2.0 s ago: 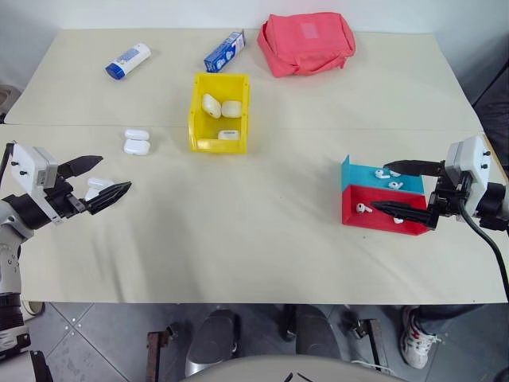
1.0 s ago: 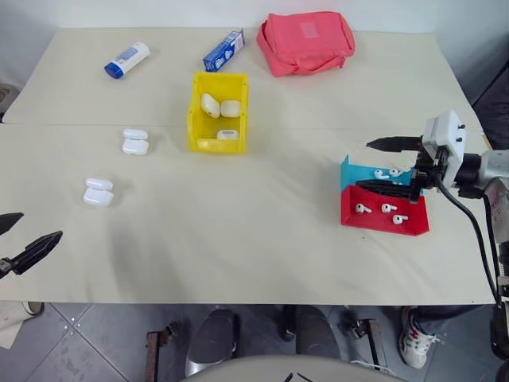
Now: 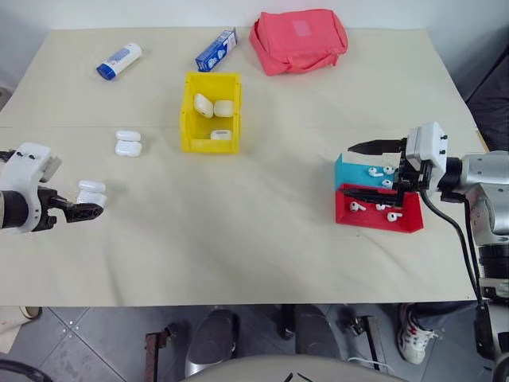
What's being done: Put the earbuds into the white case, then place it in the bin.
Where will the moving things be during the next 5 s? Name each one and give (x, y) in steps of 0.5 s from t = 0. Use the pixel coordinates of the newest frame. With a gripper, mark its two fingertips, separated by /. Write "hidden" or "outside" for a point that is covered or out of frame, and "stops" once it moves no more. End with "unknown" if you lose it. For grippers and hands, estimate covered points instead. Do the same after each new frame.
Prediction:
white earbud case: (91, 194) (93, 192) (92, 191) (92, 190) (91, 189) (127, 165) (237, 116) (307, 165) (309, 195) (309, 203) (312, 213)
white earbud: (394, 216) (396, 217) (397, 218) (397, 218) (397, 218) (397, 218) (400, 220) (404, 221) stops
white earbud: (383, 206) (384, 207) (385, 208) (385, 208) (385, 208) (385, 208) (389, 209) (393, 210) stops
left gripper: (80, 193)/(103, 210) (83, 190)/(103, 201) (86, 188)/(108, 201) (89, 186)/(110, 201) (91, 184)/(111, 197) (121, 166)/(143, 177) (236, 107)/(250, 141) (307, 152)/(310, 190) (312, 181)/(312, 218) (312, 189)/(311, 227) (315, 198)/(313, 237)
right gripper: (348, 150)/(340, 190) (353, 152)/(344, 193) (355, 152)/(345, 192) (356, 150)/(346, 191) (358, 148)/(348, 189) (367, 142)/(354, 184) (385, 165)/(368, 206) (393, 200)/(373, 234) (404, 213)/(393, 236) (406, 214)/(398, 233) (413, 217)/(406, 236)

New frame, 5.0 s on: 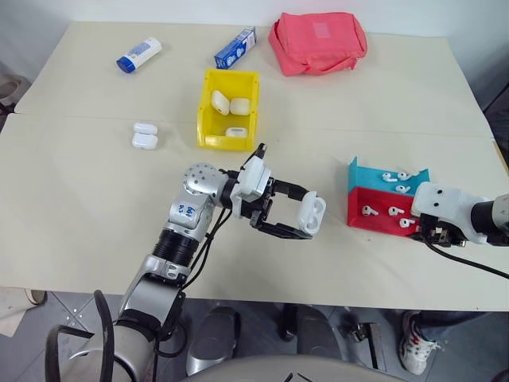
white earbud case: (312, 213) (313, 212) (314, 214) (314, 216) (313, 217) (315, 218) (316, 213) (331, 202) (330, 197) (328, 189) (331, 181)
white earbud: (406, 223) (406, 222) (405, 222) (404, 221) (403, 221) (403, 222) (402, 208) (342, 177) (334, 170) (335, 166) (334, 162)
left gripper: (315, 198)/(313, 237) (317, 197)/(315, 236) (317, 199)/(316, 238) (317, 201)/(316, 240) (317, 203)/(316, 242) (318, 203)/(317, 242) (318, 198)/(318, 236) (332, 189)/(333, 228) (331, 183)/(334, 222) (330, 176)/(334, 214) (332, 168)/(337, 206)
right gripper: (413, 217)/(406, 236) (410, 217)/(406, 231) (407, 216)/(403, 228) (403, 214)/(400, 226) (401, 213)/(398, 226) (402, 217)/(400, 226) (401, 202)/(398, 214) (343, 169)/(335, 184) (336, 162)/(327, 176) (336, 158)/(326, 170) (336, 156)/(326, 166)

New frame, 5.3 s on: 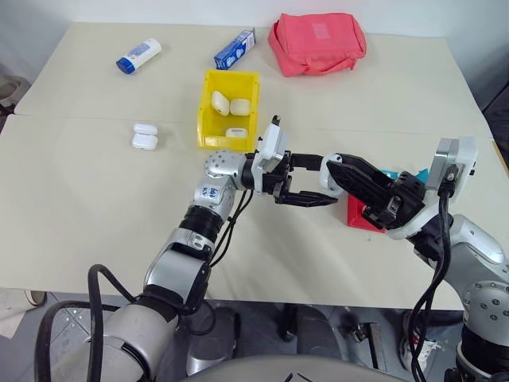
white earbud case: (332, 176) (332, 181) (330, 183) (327, 182) (324, 189) (324, 188) (324, 179) (324, 167) (325, 172) (325, 177) (327, 180)
white earbud: (334, 160) (337, 153) (335, 156) (332, 163) (329, 173) (329, 173) (331, 174) (336, 178) (333, 165) (331, 157) (336, 164)
left gripper: (332, 164)/(338, 201) (332, 168)/(339, 206) (331, 171)/(338, 208) (328, 171)/(335, 207) (327, 177)/(332, 213) (327, 176)/(331, 212) (326, 167)/(330, 204) (324, 156)/(329, 192) (326, 160)/(331, 197) (327, 165)/(332, 202) (329, 168)/(332, 205)
right gripper: (336, 154)/(326, 163) (339, 148)/(329, 156) (338, 151)/(328, 159) (334, 156)/(324, 166) (331, 166)/(321, 177) (330, 166)/(321, 176) (333, 166)/(324, 177) (338, 171)/(328, 182) (336, 158)/(325, 168) (333, 149)/(322, 160) (338, 156)/(328, 166)

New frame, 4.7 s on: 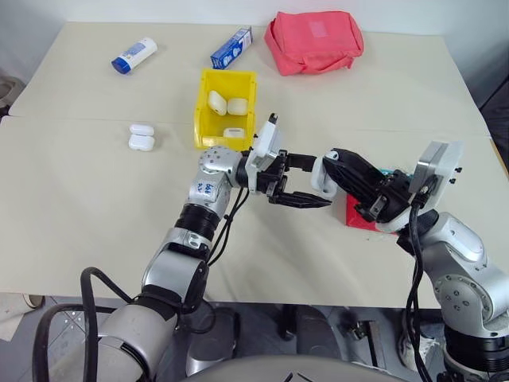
white earbud case: (324, 177) (330, 181) (328, 156) (313, 147) (289, 155) (290, 164) (295, 180) (302, 195) (303, 198) stops
white earbud: (331, 156) (340, 169) (334, 185) (256, 228) (257, 228) (259, 228) (259, 227) (257, 227) stops
left gripper: (326, 165)/(332, 202) (332, 170)/(332, 206) (327, 145)/(333, 183) (312, 138)/(319, 173) (289, 146)/(297, 177) (290, 154)/(298, 187) (295, 167)/(301, 202) (303, 180)/(307, 217) (304, 183)/(307, 220) stops
right gripper: (332, 149)/(322, 159) (342, 161)/(332, 171) (337, 181)/(329, 188) (348, 183)/(340, 190) (389, 208)/(383, 216) (418, 217)/(403, 238) (432, 215)/(410, 247) (423, 216)/(412, 244) (412, 208)/(406, 231) (401, 200)/(399, 217) (394, 200)/(391, 216)

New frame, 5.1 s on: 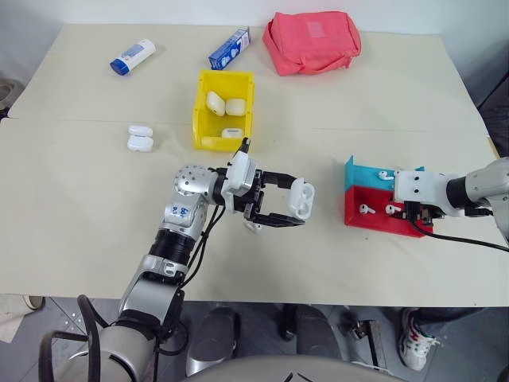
white earbud case: (301, 200) (300, 201) (300, 201) (301, 200) (313, 188) (322, 182) (328, 179) (324, 182) (321, 179) stops
white earbud: (392, 209) (392, 209) (394, 210) (393, 204) (375, 176) (354, 167) (336, 161) (332, 166) (328, 164) stops
left gripper: (303, 185)/(305, 222) (302, 186)/(304, 224) (302, 186)/(305, 224) (303, 185)/(305, 222) (315, 175)/(318, 213) (323, 170)/(326, 208) (330, 167)/(333, 205) (327, 170)/(329, 207) (323, 168)/(326, 204) stops
right gripper: (393, 201)/(390, 216) (392, 201)/(388, 216) (391, 205)/(388, 215) (390, 198)/(387, 208) (374, 170)/(369, 181) (354, 160)/(347, 170) (337, 153)/(328, 164) (333, 158)/(324, 169) (329, 156)/(320, 167) stops

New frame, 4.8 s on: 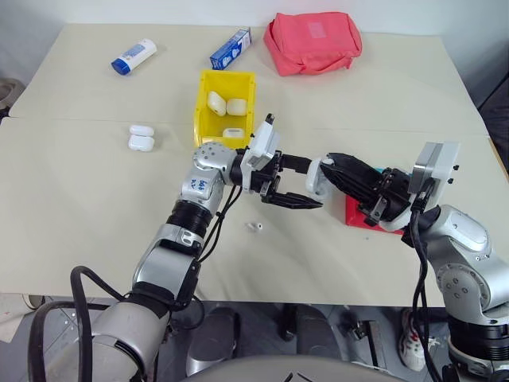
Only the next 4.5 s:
white earbud case: (320, 179) (321, 175) (309, 175) (305, 175) (306, 179) (307, 179) stops
white earbud: (327, 162) (327, 158) (314, 159) (306, 160) (309, 156) (312, 157) (314, 160) (315, 163) (316, 166) (317, 168)
left gripper: (321, 168)/(323, 205) (321, 165)/(324, 202) (311, 163)/(314, 200) (307, 163)/(312, 200) (308, 167)/(312, 204) stops
right gripper: (328, 154)/(320, 165) (328, 150)/(320, 162) (314, 150)/(307, 163) (306, 151)/(299, 164) (309, 147)/(303, 160) (312, 148)/(305, 161) (314, 151)/(307, 163) (316, 154)/(308, 166) (317, 157)/(310, 169) (317, 160)/(310, 172)

